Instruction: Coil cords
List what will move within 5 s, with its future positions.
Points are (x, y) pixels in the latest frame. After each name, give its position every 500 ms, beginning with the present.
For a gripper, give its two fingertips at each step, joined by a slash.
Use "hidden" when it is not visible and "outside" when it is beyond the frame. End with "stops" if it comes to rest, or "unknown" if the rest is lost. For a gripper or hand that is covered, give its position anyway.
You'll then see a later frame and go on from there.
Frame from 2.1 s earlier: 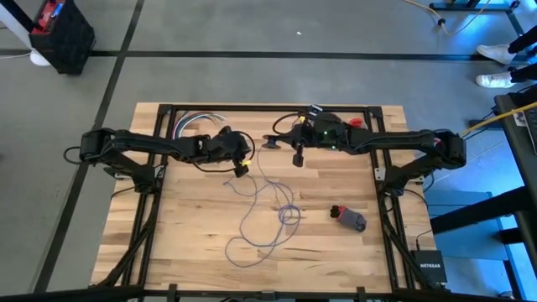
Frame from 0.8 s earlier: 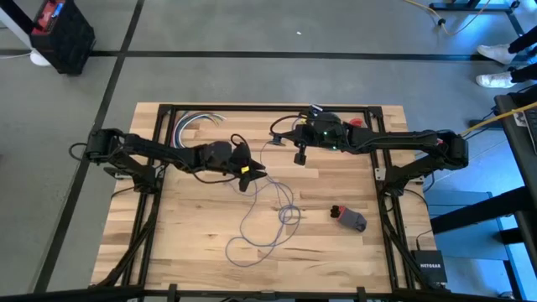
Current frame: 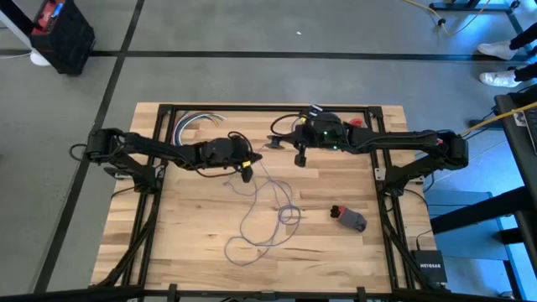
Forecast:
small black wire spool: (274, 143) (265, 137) (263, 138) (264, 138) (270, 130) (277, 119) (280, 121) (280, 119) (280, 118) (280, 117) (275, 123)
thin blue wire: (263, 211) (263, 209) (264, 208) (264, 207) (263, 205) (264, 201) (264, 201) stops
robot's left gripper: (262, 156)/(262, 156) (271, 152)/(271, 152) (279, 154)/(279, 154) (273, 158)/(274, 161) (261, 149)/(264, 156) (268, 148)/(271, 153) (270, 147)/(272, 153) (272, 144)/(273, 149) (277, 147)/(278, 153) (276, 143)/(276, 143) (283, 142)/(283, 142)
robot's right gripper: (280, 139)/(280, 138) (271, 130)/(271, 130) (268, 132)/(268, 132) (271, 135)/(271, 135) (278, 120)/(278, 120) (284, 118)/(284, 117) (287, 115)/(287, 114) (287, 114)/(287, 114) (287, 114)/(288, 114) (288, 112)/(288, 112) (283, 118)/(283, 118)

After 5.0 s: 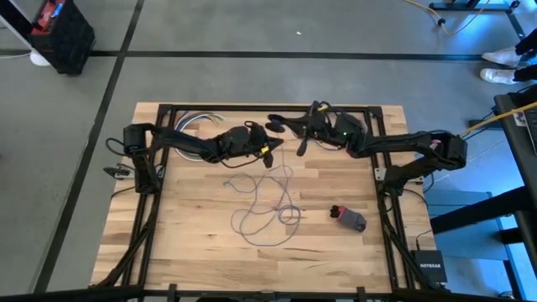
small black wire spool: (275, 123) (274, 120) (271, 125) (273, 130) (275, 135) (279, 136) (283, 127) (288, 126) (283, 133) (283, 129) (288, 126)
robot's left gripper: (283, 142)/(283, 142) (287, 144)/(287, 144) (286, 142)/(286, 142) (287, 145)/(287, 145) (261, 139)/(261, 139) (265, 143)/(265, 143) (268, 144)/(269, 147) (265, 144)/(267, 152) (269, 138)/(271, 145) (261, 143)/(263, 151) (263, 139)/(265, 147)
robot's right gripper: (283, 118)/(283, 118) (281, 117)/(282, 117) (278, 121)/(278, 121) (279, 123)/(279, 123) (280, 131)/(280, 131) (282, 131)/(282, 131) (290, 121)/(290, 121) (295, 120)/(295, 120) (286, 128)/(286, 128) (289, 123)/(289, 122) (295, 120)/(295, 120)

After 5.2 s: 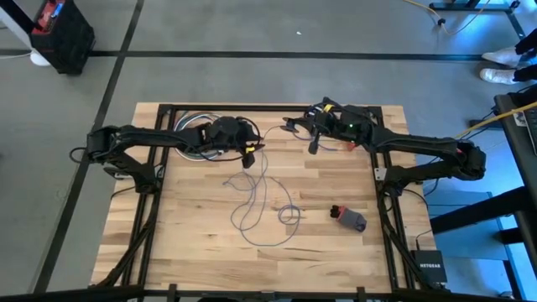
small black wire spool: (289, 125) (289, 125) (281, 120) (277, 117) (275, 119) (273, 124) (269, 126) (269, 129) (271, 133) (274, 140) (277, 141)
robot's left gripper: (262, 140)/(264, 146) (264, 143)/(264, 143) (270, 146)/(270, 146) (269, 144)/(269, 144) (272, 145)/(272, 145) (273, 142)/(273, 142) (281, 145)/(281, 145) (281, 144)/(281, 144) (273, 144)/(273, 145) (265, 143)/(265, 143) (263, 145)/(263, 145)
robot's right gripper: (295, 120)/(295, 120) (295, 119)/(295, 119) (288, 114)/(288, 114) (284, 111)/(284, 111) (282, 113)/(282, 113) (280, 117)/(280, 117) (274, 119)/(274, 119) (274, 123)/(274, 123) (275, 128)/(275, 128) (277, 136)/(277, 136) (281, 135)/(281, 135)

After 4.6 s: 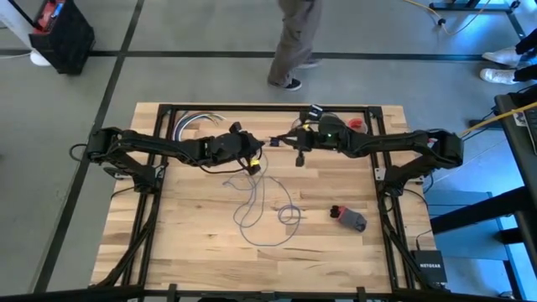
small black wire spool: (274, 142) (278, 141) (278, 137) (278, 138) (278, 140) (277, 140) (274, 137) (274, 135) (274, 135) (274, 134) (274, 129)
robot's left gripper: (264, 143)/(264, 143) (265, 147)/(265, 147) (262, 148)/(265, 155) (263, 146)/(266, 154) (271, 145)/(272, 151) (272, 146)/(272, 146) (271, 144)/(271, 144) (270, 142)/(270, 142) (270, 142)/(270, 142) (271, 141)/(271, 141) (271, 133)/(271, 133)
robot's right gripper: (277, 137)/(277, 137) (281, 135)/(281, 134) (282, 131)/(282, 131) (282, 131)/(282, 131) (281, 134)/(281, 134) (281, 135)/(281, 132) (287, 130)/(289, 123) stops

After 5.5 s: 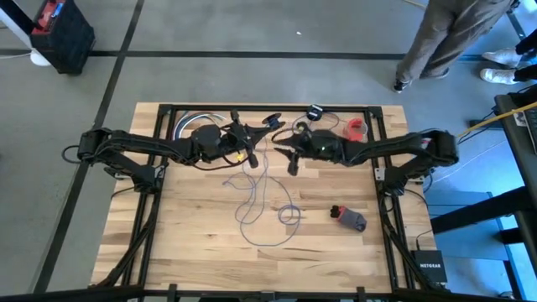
small black wire spool: (274, 122) (274, 122) (274, 122) (270, 127) (268, 129) (268, 128) (268, 128) (268, 129) (268, 134) (271, 150) (273, 156)
robot's left gripper: (270, 130)/(270, 130) (270, 130)/(270, 130) (270, 130)/(270, 130) (269, 137)/(269, 137) (263, 138)/(263, 138) (264, 136)/(264, 136) (264, 136)/(264, 136) (264, 136)/(264, 136) (263, 142)/(263, 142) (266, 159)/(266, 159) (266, 161)/(266, 161)
robot's right gripper: (274, 148)/(275, 142) (267, 146)/(270, 140) (262, 147)/(264, 142) (272, 139)/(272, 138) (288, 125)/(289, 125) (282, 130)/(282, 129) (278, 134)/(278, 133) (278, 135)/(278, 134) (291, 142)/(293, 135) (286, 150)/(286, 143) (281, 152)/(281, 148)

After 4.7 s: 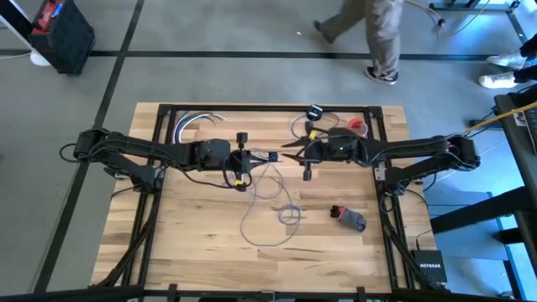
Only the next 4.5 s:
small black wire spool: (273, 157) (273, 156) (275, 156) (276, 158) (272, 162) (272, 161) (273, 154) (274, 147) stops
robot's left gripper: (266, 161)/(266, 161) (266, 161)/(266, 161) (266, 159)/(266, 165) (260, 155)/(261, 161) (264, 154)/(264, 159) (267, 155)/(267, 159) (267, 155)/(267, 155) (268, 144)/(268, 144) stops
robot's right gripper: (281, 153)/(281, 146) (280, 150)/(280, 149) (282, 149)/(282, 149) (283, 156)/(283, 156) (281, 157)/(281, 157) (280, 156)/(280, 156) (282, 156)/(282, 153) (286, 158)/(287, 148) (260, 156)/(262, 148) (269, 145)/(269, 145)

